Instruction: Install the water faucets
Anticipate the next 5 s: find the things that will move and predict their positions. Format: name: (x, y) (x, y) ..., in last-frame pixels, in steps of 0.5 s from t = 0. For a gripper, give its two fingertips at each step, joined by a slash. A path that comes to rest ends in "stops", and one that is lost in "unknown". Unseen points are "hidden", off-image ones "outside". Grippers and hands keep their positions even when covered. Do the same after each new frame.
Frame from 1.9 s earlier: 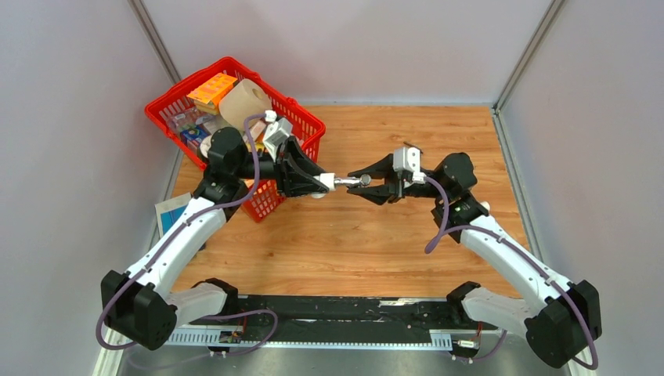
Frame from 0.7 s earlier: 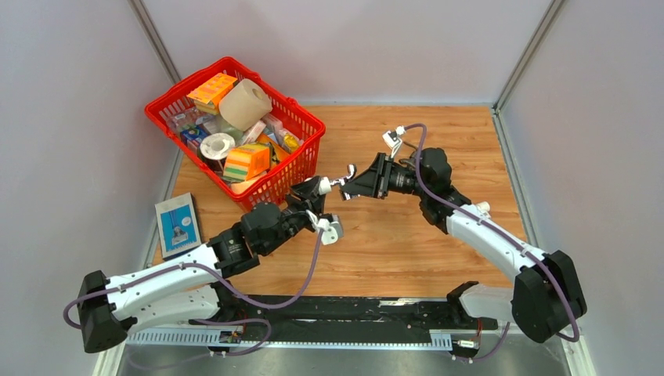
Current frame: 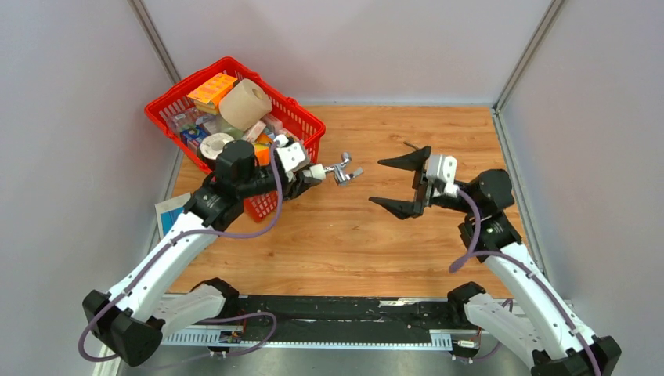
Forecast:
chrome faucet: (343, 171) (349, 183) (355, 195) (352, 194) (351, 192) (354, 191) (357, 189) (360, 193) (360, 194) (354, 190) (343, 189)
white plastic elbow fitting: (315, 173) (322, 183) (329, 192) (326, 195) (326, 197) (328, 196) (329, 193) (331, 194) (332, 192) (328, 188) (320, 187)
robot's left gripper: (315, 169)/(321, 180) (333, 185)/(335, 195) (335, 189)/(337, 198) (327, 190)/(328, 202) (327, 193)/(330, 206) (317, 188)/(322, 201) (326, 187)/(330, 197) (336, 190)/(337, 198) (335, 183)/(336, 193) (330, 181)/(335, 195) (322, 182)/(326, 193)
robot's right gripper: (369, 197)/(377, 162) (353, 214)/(356, 181) (350, 210)/(350, 188) (342, 200)/(344, 190) (341, 196)/(342, 192) (360, 176)/(369, 154) (367, 213)/(374, 176) (359, 212)/(363, 179) (351, 197)/(352, 188) (347, 192)/(348, 188) (350, 187)/(352, 182)

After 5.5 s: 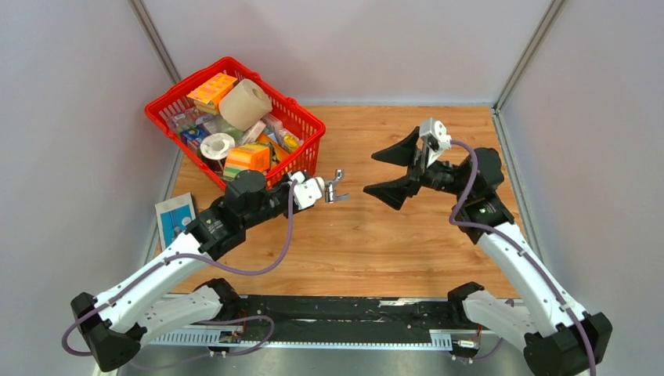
chrome faucet: (334, 188) (352, 182) (355, 189) (355, 192) (350, 195) (349, 201) (348, 210) (347, 217) stops
white plastic elbow fitting: (313, 187) (327, 178) (330, 183) (329, 186) (324, 191) (324, 199) (324, 211) (323, 219) (323, 219) (323, 219) hidden
robot's left gripper: (312, 180)/(317, 192) (324, 170)/(330, 180) (327, 175)/(333, 183) (330, 179)/(334, 188) (320, 185)/(322, 198) (321, 194)/(322, 207) (323, 212)/(323, 212) (312, 196)/(325, 208) (309, 211)/(327, 214) (310, 215)/(330, 219) (313, 223)/(327, 227)
robot's right gripper: (363, 187)/(371, 157) (347, 208)/(359, 170) (344, 216)/(351, 184) (344, 203)/(349, 183) (338, 202)/(340, 192) (340, 201)/(339, 193) (349, 183)/(356, 164) (360, 193)/(381, 178) (363, 198)/(386, 190) (371, 198)/(395, 190) (372, 196)/(397, 189)

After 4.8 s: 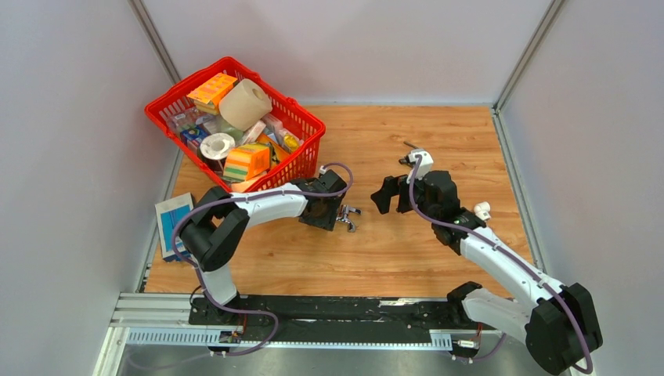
chrome faucet: (347, 217) (349, 218) (350, 194) (350, 196) (353, 204) (352, 202) (349, 193) (352, 186) (358, 179) (362, 184) (361, 184)
white plastic elbow fitting: hidden hidden (327, 193) (328, 191) (331, 195) (331, 190) (325, 180) (328, 171) (334, 169) (334, 180) (331, 186)
robot's left gripper: (312, 223)/(328, 228) (315, 223)/(325, 226) (314, 197)/(324, 200) (312, 196)/(323, 201) (319, 201)/(328, 207) (317, 196)/(326, 202) (318, 179)/(327, 185) (316, 171)/(326, 179) (300, 159)/(321, 178) (327, 173)/(335, 197) (341, 189)/(340, 200)
robot's right gripper: (372, 196)/(397, 189) (365, 201)/(387, 190) (347, 234)/(359, 201) (351, 219)/(357, 188) (349, 211)/(353, 188) (341, 204)/(343, 196) (339, 192)/(343, 186) (336, 186)/(339, 186) (349, 179)/(353, 174) (350, 191)/(352, 182) (350, 197)/(351, 187)

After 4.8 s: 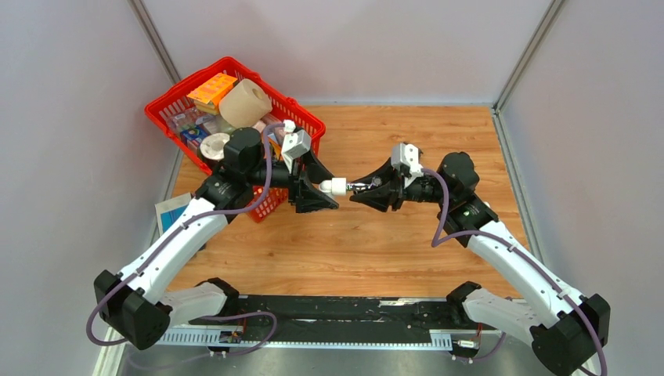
chrome faucet: (363, 186) (355, 181) (349, 177) (346, 177) (353, 173) (359, 172) (360, 173) (358, 174) (356, 174) (353, 183) (350, 181)
robot's left gripper: (339, 183)/(338, 205) (335, 182)/(336, 194) (317, 174)/(322, 186) (315, 178)/(322, 189) (308, 167)/(325, 193) (314, 169)/(329, 184) (319, 170)/(329, 163) (331, 171)/(334, 161) (328, 162)/(330, 160) (319, 171)/(326, 181) (315, 185)/(321, 199)
robot's right gripper: (350, 196)/(351, 186) (346, 192)/(346, 184) (336, 182)/(337, 181) (336, 182)/(338, 181) (345, 179)/(347, 175) (351, 180)/(352, 174) (351, 183)/(353, 176) (349, 181)/(351, 172) (346, 179)/(348, 172) (337, 186)/(338, 185) (335, 191)/(336, 191)

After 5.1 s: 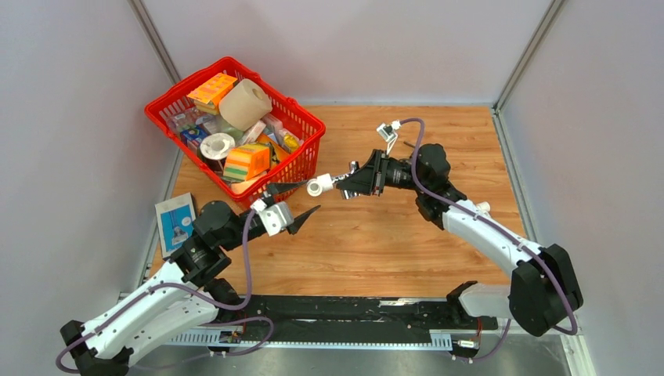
chrome faucet: (350, 180) (359, 170) (359, 171) (359, 172) (355, 177) (350, 183) (342, 183) (332, 182) (339, 187) (344, 194) (349, 201)
white plastic elbow fitting: (320, 185) (329, 177) (330, 177) (331, 178) (326, 180) (322, 188) (315, 189) (305, 188) (310, 190) (315, 193) (320, 196)
robot's left gripper: (309, 182)/(320, 204) (293, 153)/(314, 162) (325, 168)/(333, 171) (337, 180)/(339, 183) (328, 178)/(333, 190) (319, 176)/(328, 190) (312, 178)/(321, 188) (297, 183)/(309, 195) (319, 188)/(327, 202) (336, 196)/(340, 210) (333, 194)/(337, 208)
robot's right gripper: (337, 184)/(338, 183) (347, 178)/(349, 171) (348, 179)/(350, 171) (348, 181)/(350, 172) (343, 183)/(344, 177) (337, 186)/(338, 183) (335, 187)/(336, 185) (356, 180)/(361, 160) (364, 213)/(366, 175) (353, 224)/(351, 189) (347, 224)/(345, 193)

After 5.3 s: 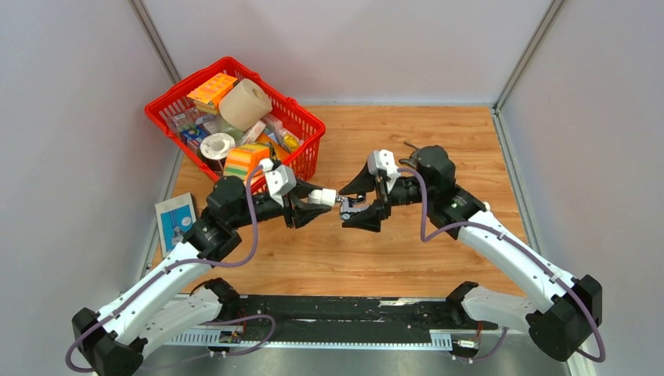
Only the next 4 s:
chrome faucet: (352, 206) (339, 197) (333, 182) (334, 169) (339, 174) (341, 176) (341, 174) (359, 167) (367, 172)
white plastic elbow fitting: (323, 197) (313, 198) (311, 192) (314, 185) (318, 188) (318, 189) (316, 185) (334, 176) (342, 175)
robot's left gripper: (326, 192)/(331, 208) (315, 191)/(323, 206) (312, 184)/(323, 197) (313, 178)/(324, 190) (319, 188)/(329, 200) (321, 183)/(331, 196) (312, 177)/(324, 190) (295, 162)/(316, 182) (319, 165)/(334, 160)
robot's right gripper: (342, 222)/(340, 194) (334, 211)/(332, 191) (325, 191)/(330, 188) (335, 185)/(340, 177) (338, 187)/(342, 175) (332, 189)/(333, 184) (327, 185)/(329, 183) (345, 178)/(347, 174) (353, 183)/(356, 175)

